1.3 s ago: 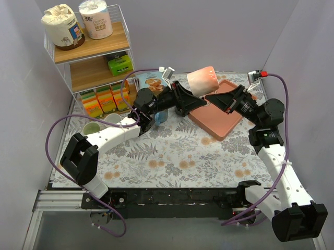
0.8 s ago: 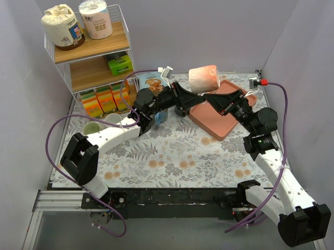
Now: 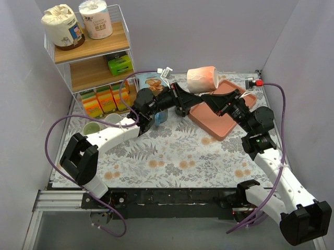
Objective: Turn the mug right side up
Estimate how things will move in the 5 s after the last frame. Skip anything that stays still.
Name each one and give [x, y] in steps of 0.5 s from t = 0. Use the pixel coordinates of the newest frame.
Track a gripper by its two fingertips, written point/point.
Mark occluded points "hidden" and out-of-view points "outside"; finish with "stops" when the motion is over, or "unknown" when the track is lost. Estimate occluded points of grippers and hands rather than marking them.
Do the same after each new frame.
pink mug: [202, 80] [201, 83] [193, 83] [165, 85] [125, 96] [100, 114] [124, 121] [166, 101] [193, 90] [199, 93] [199, 97]
robot's left gripper: [203, 98]/[204, 99] [200, 100]/[201, 100] [194, 99]/[195, 99] [171, 101]/[172, 100] [119, 110]/[122, 109] [102, 127]/[104, 126] [120, 135]/[122, 134] [162, 113]/[165, 113] [191, 100]/[193, 100] [194, 97]/[196, 97] [193, 102]/[195, 102]
robot's right gripper: [202, 95]/[202, 95] [199, 98]/[201, 98] [196, 101]/[201, 101] [199, 103]/[205, 105] [202, 104]/[209, 107] [205, 107]/[211, 110] [207, 108]/[213, 111] [212, 111]/[218, 114] [219, 114]/[226, 118] [223, 120]/[230, 124] [226, 126]/[235, 130]

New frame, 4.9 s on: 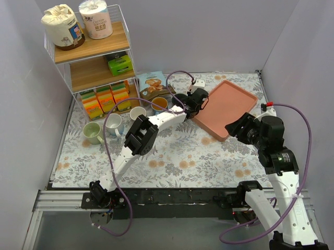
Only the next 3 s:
robot's left gripper: [193, 101]/[195, 102] [196, 105]/[198, 105] [194, 106]/[196, 107] [197, 100]/[202, 101] [191, 97]/[208, 102] [178, 91]/[199, 95] [162, 104]/[183, 108]
robot's right gripper: [226, 126]/[234, 130] [226, 126]/[235, 130] [226, 126]/[234, 130] [225, 127]/[233, 131] [224, 127]/[234, 131] [231, 109]/[247, 115] [235, 89]/[253, 95]

